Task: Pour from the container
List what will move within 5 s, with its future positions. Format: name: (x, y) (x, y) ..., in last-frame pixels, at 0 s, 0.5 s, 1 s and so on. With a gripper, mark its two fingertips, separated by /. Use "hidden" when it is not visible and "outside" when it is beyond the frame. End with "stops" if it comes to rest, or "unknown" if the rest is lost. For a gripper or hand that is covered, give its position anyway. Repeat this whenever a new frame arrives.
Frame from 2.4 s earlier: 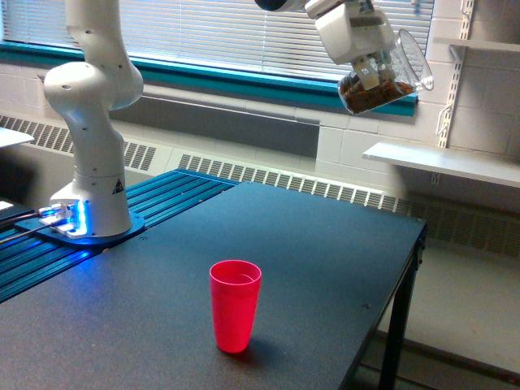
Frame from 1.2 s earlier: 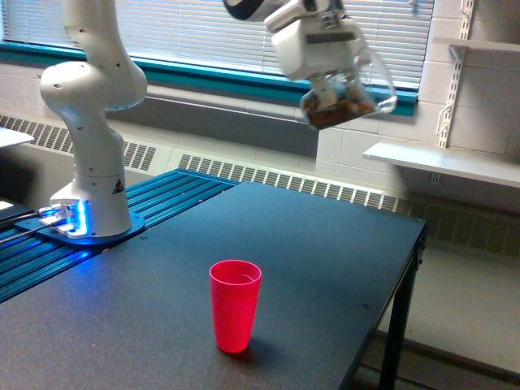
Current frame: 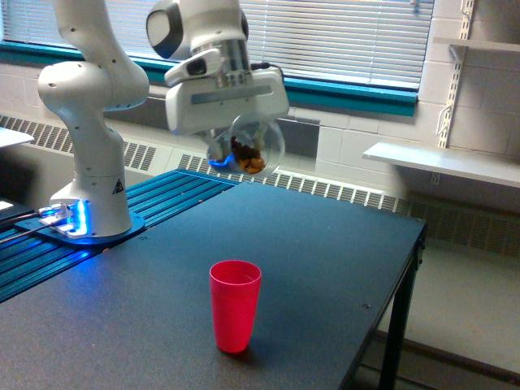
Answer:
clear plastic cup: (246, 146) (233, 169) (229, 194) (227, 208) (228, 216) (228, 223) (230, 228) (232, 231) stops
pile of almonds: (246, 158) (230, 176) (225, 199) (223, 212) (223, 220) (223, 226) (225, 232) (228, 235) (228, 238) stops
gripper: (242, 150)/(246, 149) (224, 168)/(228, 167) (223, 192)/(228, 191) (220, 205)/(224, 204) (220, 211)/(225, 210) (220, 217)/(225, 216) (221, 223)/(226, 222) (224, 223)/(228, 222) stops

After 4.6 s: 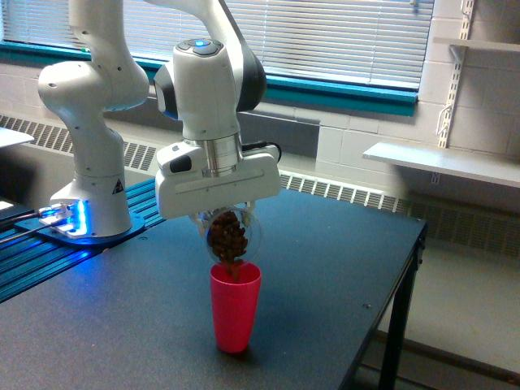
pile of almonds: (227, 240) (228, 242) (229, 241) (231, 240) (234, 244) (234, 251) (235, 259) (235, 278) (236, 300) (236, 314) (236, 317)

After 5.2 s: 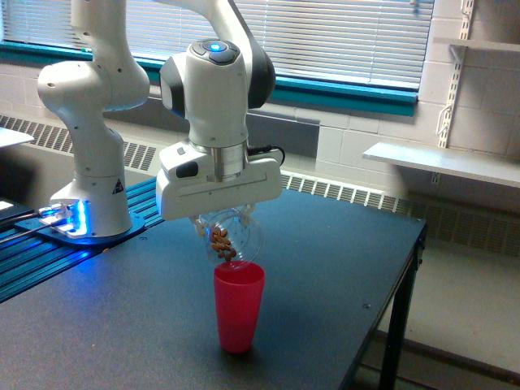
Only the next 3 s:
gripper: (221, 226)/(226, 225) (221, 223)/(225, 222) (224, 226)/(229, 225) (228, 229)/(233, 228) (230, 228)/(235, 227) (226, 228)/(230, 227) (223, 211)/(227, 210)

